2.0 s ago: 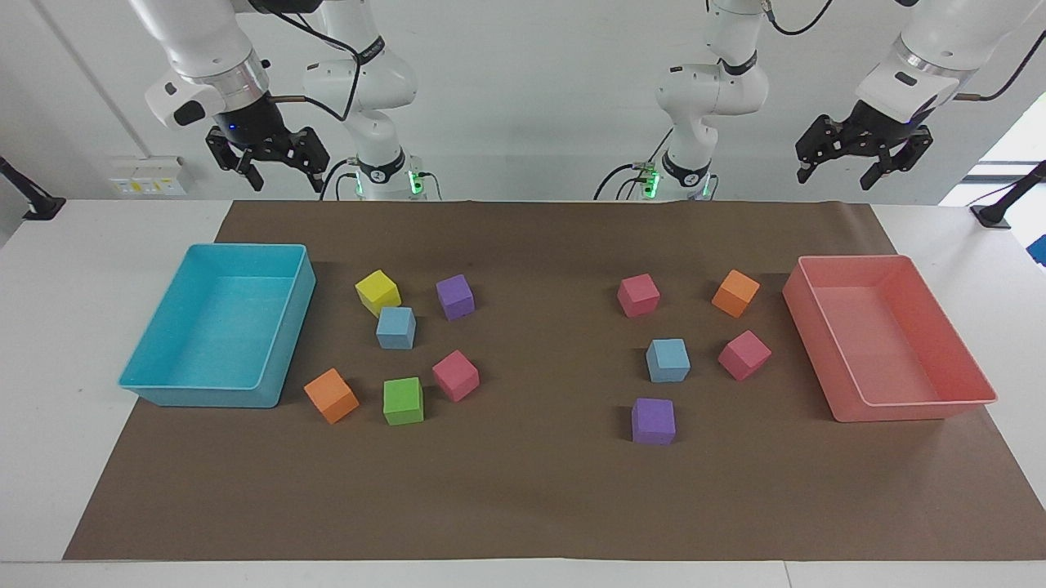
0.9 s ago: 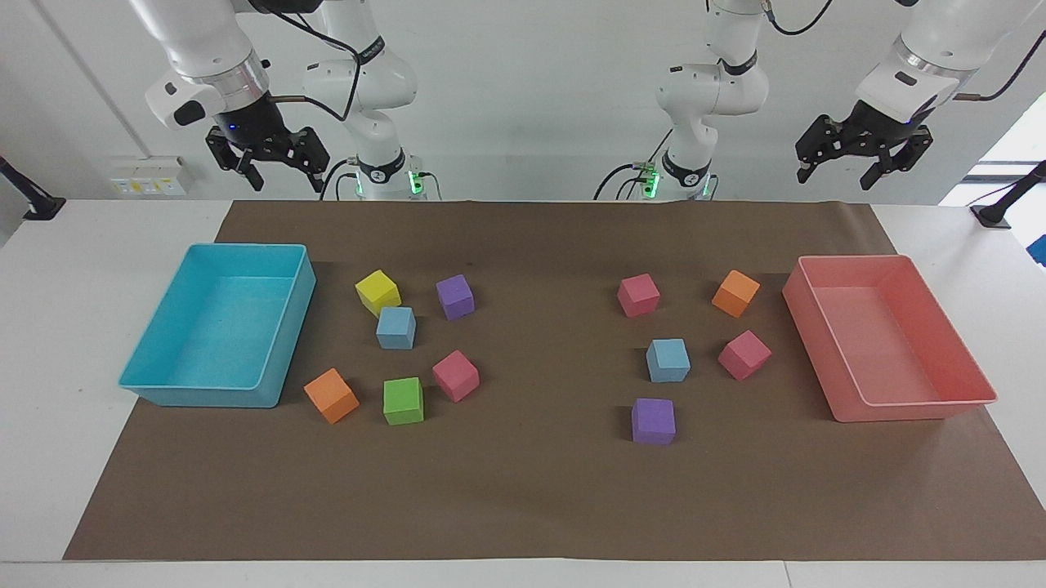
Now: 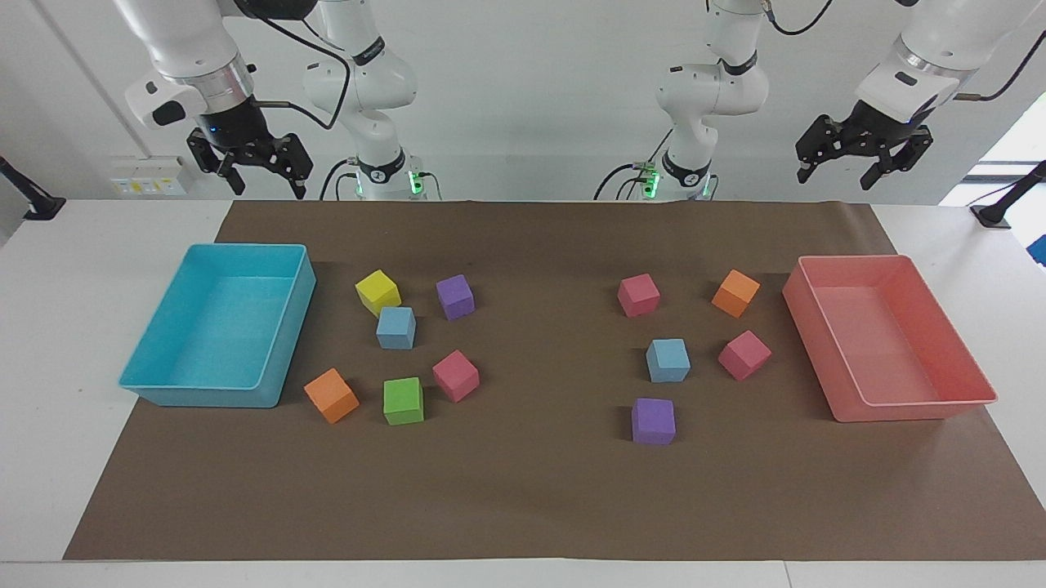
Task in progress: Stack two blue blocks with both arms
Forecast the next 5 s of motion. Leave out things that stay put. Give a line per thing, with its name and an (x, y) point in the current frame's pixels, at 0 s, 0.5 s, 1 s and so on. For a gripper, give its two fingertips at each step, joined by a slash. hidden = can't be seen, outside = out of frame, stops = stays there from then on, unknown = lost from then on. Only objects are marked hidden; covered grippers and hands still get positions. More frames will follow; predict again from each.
robot's right gripper: (242, 190)/(298, 195) (241, 194)/(297, 198) (243, 196)/(300, 200) (244, 192)/(302, 196) (243, 191)/(301, 195) (253, 207)/(310, 211) (301, 269)/(356, 268) (337, 315)/(385, 314) (368, 323)/(413, 322) stops

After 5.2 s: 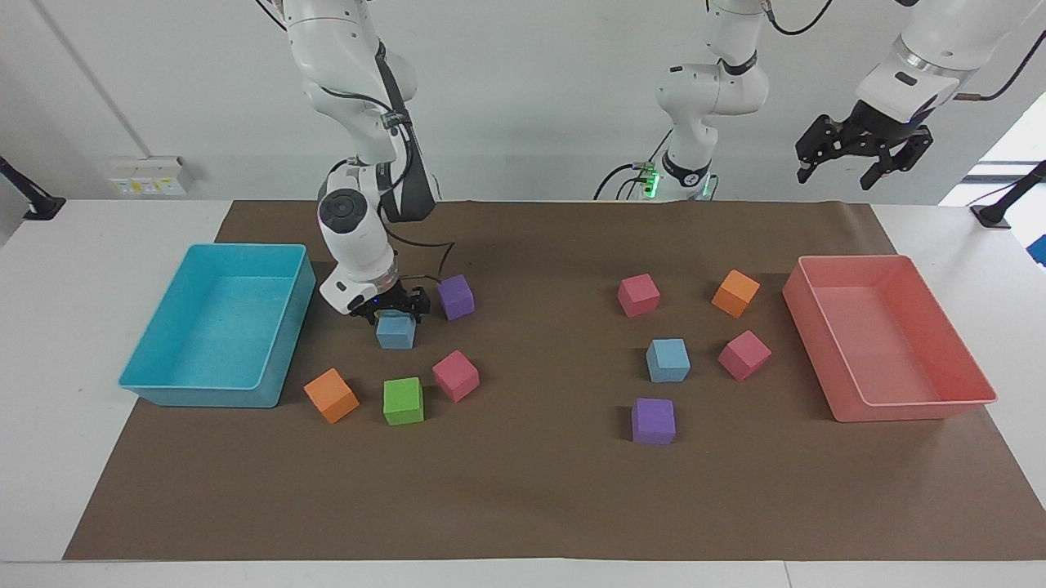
blue block: (395, 328) (392, 329) (388, 329) (380, 299) (406, 297) (504, 308) (554, 323) (556, 337) stops
robot's right gripper: (374, 322)/(416, 321) (381, 324)/(408, 324) (377, 326)/(404, 326) (366, 292)/(396, 291) (401, 289)/(433, 288) (487, 301)/(516, 302) (540, 319)/(568, 320) (540, 333)/(568, 333) (544, 338)/(571, 337) (540, 337)/(576, 334) (534, 333)/(579, 330)

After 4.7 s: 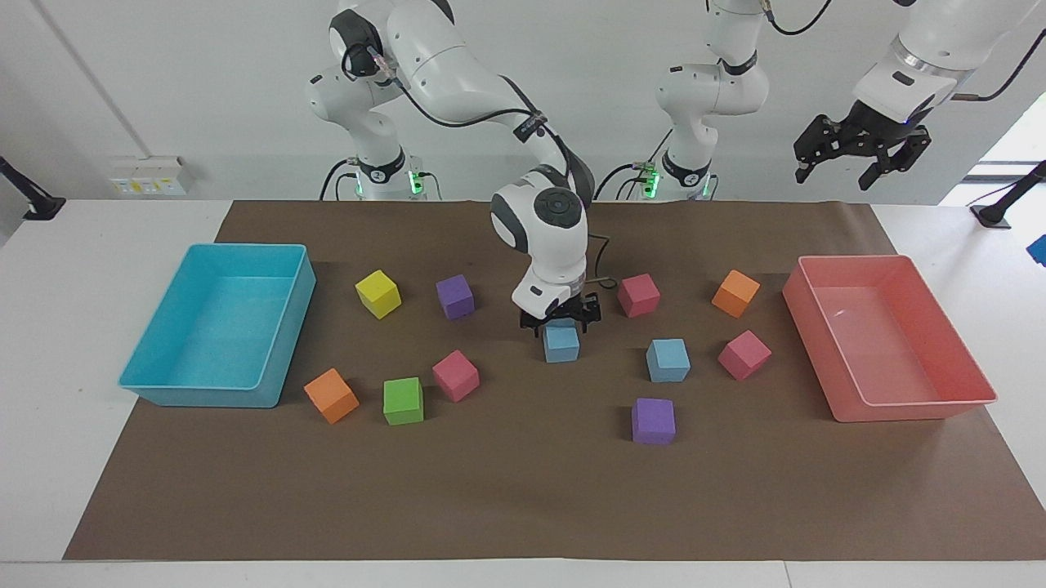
robot's left gripper: (806, 177)/(865, 183) (803, 177)/(863, 183) (800, 177)/(860, 183) (793, 189)/(854, 194) (762, 242)/(821, 246) (724, 290)/(778, 294) (683, 328)/(732, 330) (664, 353)/(710, 352) (656, 355)/(701, 354) (650, 360)/(694, 359) (642, 364)/(685, 362)
robot's right gripper: (537, 336)/(581, 332) (517, 335)/(565, 333) (489, 342)/(534, 337) (507, 339)/(521, 334) (513, 333)/(513, 333) (518, 332)/(518, 332) (521, 335)/(521, 335) stops

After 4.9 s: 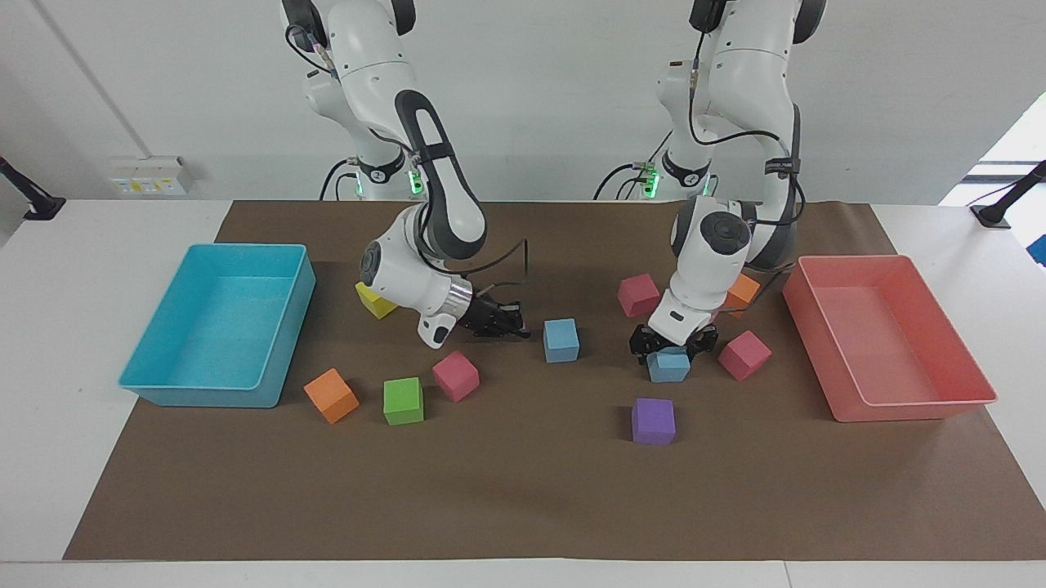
blue block: (667, 359) (667, 359) (667, 361) (666, 346) (629, 328) (603, 323) (578, 324) (563, 325) stops
robot's left gripper: (643, 364)/(687, 362) (643, 364)/(686, 362) (649, 366)/(681, 364) (657, 358)/(684, 356) (620, 333)/(648, 330) (577, 325)/(606, 323) (549, 328)/(578, 328) stops

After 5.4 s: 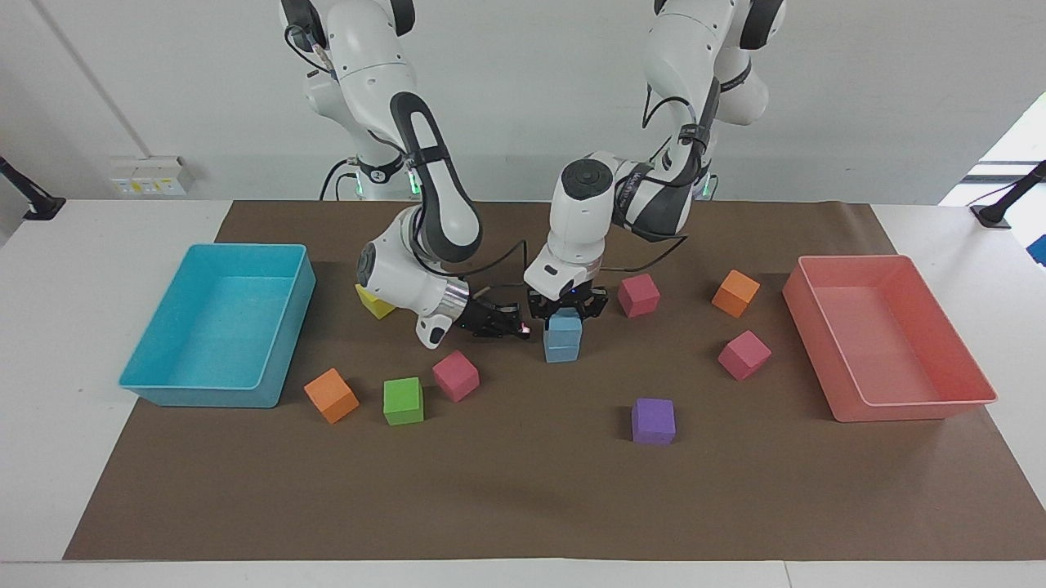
robot's left gripper: (548, 329)/(576, 328) (539, 326)/(584, 324) (548, 321)/(594, 319) (579, 297)/(628, 295) (668, 264)/(722, 266) (756, 224)/(815, 228) (796, 192)/(856, 195) (799, 176)/(859, 178) (797, 172)/(859, 175) (801, 169)/(862, 172) (812, 170)/(873, 172)
robot's right gripper: (526, 336)/(527, 336) (527, 336)/(527, 336) (526, 336)/(527, 336) (526, 336)/(527, 336) (525, 337)/(525, 337) (517, 335)/(517, 335) (479, 331)/(500, 325) (403, 326)/(448, 317) (339, 304)/(390, 305) (273, 260)/(326, 264) (244, 222)/(300, 228)

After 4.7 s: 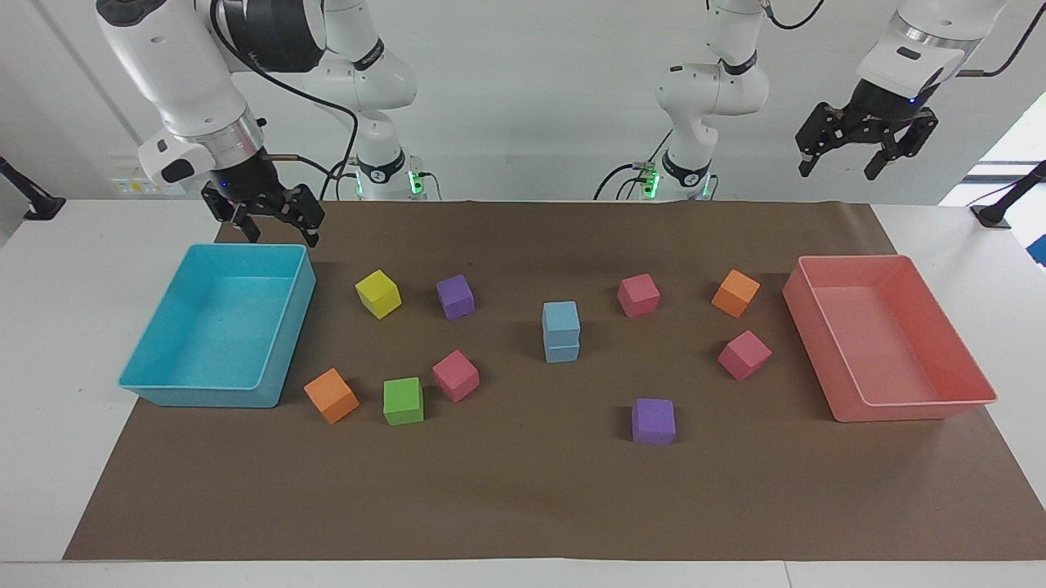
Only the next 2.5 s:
robot's right gripper: (257, 239)/(311, 243) (241, 210)/(297, 216) (242, 184)/(298, 191) (233, 186)/(291, 192) stops

